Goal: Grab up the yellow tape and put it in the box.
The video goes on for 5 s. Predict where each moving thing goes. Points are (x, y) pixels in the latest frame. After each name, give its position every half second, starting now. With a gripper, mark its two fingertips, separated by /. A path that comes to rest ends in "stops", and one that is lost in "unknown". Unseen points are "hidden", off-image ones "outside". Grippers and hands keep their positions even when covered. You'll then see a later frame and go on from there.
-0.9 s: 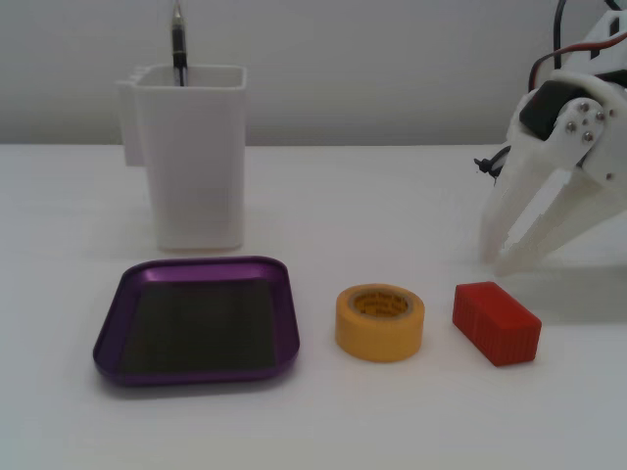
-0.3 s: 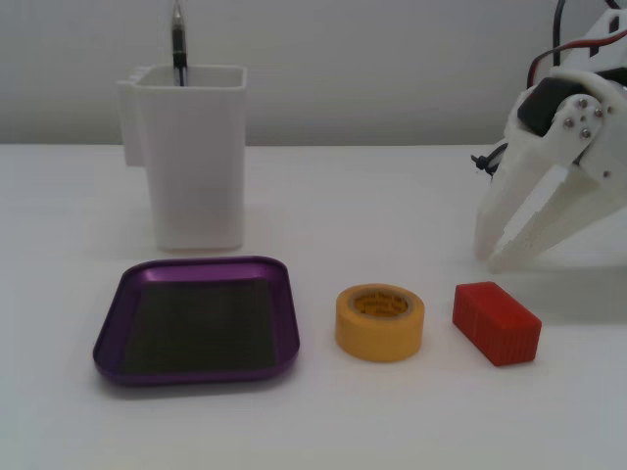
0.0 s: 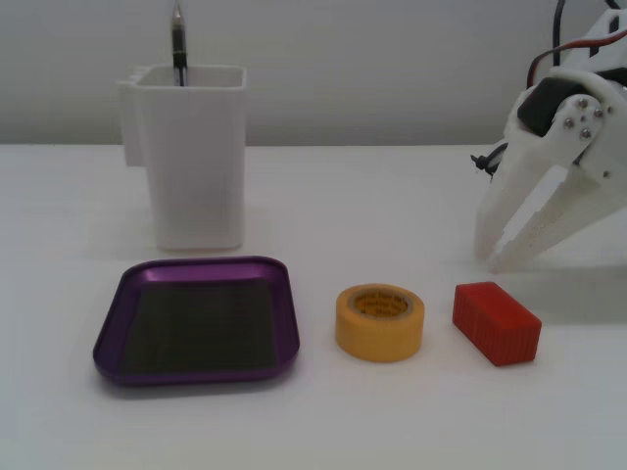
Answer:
yellow tape roll: (380, 322) (380, 322) (380, 322) (380, 322) (380, 322) (310, 255) (230, 191) (215, 226) (213, 287) stops
white robot gripper: (481, 258)/(492, 270) (450, 200)/(476, 216) (417, 214)/(460, 224) (394, 272)/(445, 271) (382, 310)/(434, 309) (318, 255)/(360, 267) (248, 191)/(276, 215) (232, 213)/(262, 231) (232, 248)/(268, 259) outside outside

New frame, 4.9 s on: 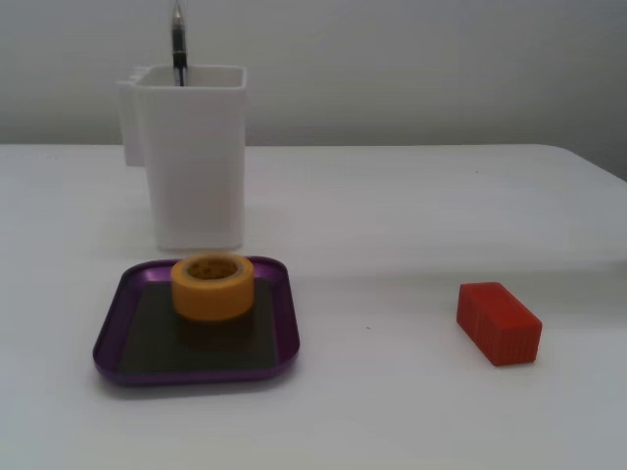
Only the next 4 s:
white robot gripper: outside (429, 88)/(464, 137) (431, 219)/(474, 252) (445, 227)/(474, 251) (459, 235)/(474, 251) (464, 238)/(474, 251) stops

